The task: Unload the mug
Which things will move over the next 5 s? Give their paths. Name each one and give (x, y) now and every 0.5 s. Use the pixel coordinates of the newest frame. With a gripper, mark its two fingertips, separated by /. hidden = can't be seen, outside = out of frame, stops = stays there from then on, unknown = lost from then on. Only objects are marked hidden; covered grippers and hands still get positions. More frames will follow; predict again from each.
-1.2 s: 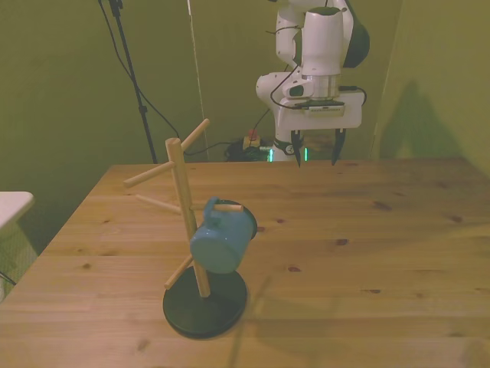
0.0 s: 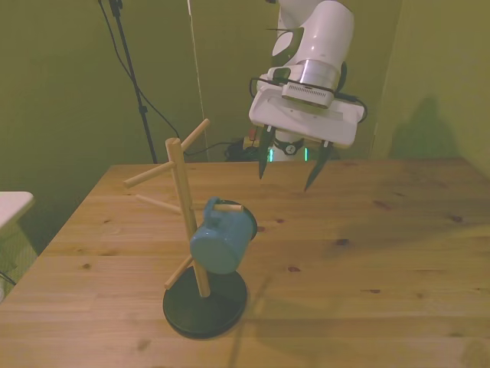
blue enamel mug: (224, 237) (223, 237) (223, 238) (224, 238) (224, 238) (228, 232) (233, 226) (241, 221) (280, 220) (340, 216) (362, 212)
gripper: (265, 178)/(307, 190) (259, 219)/(306, 232) (244, 222)/(292, 237) (228, 238)/(276, 255) (229, 239)/(267, 254) (239, 241)/(258, 248) (252, 242)/(252, 243) (265, 233)/(265, 233) (306, 228)/(306, 228) (392, 227)/(392, 227) (382, 206)/(382, 206)

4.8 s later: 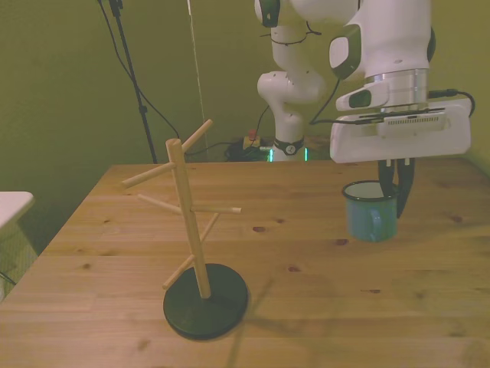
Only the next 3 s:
blue enamel mug: (371, 211) (349, 215) (332, 223) (325, 231) (317, 236) stops
gripper: (397, 213)/(398, 213) (369, 213)/(369, 213) (350, 226)/(350, 226) (343, 232)/(343, 232) (334, 238)/(334, 238) (334, 240)/(334, 240) (321, 224)/(337, 225)

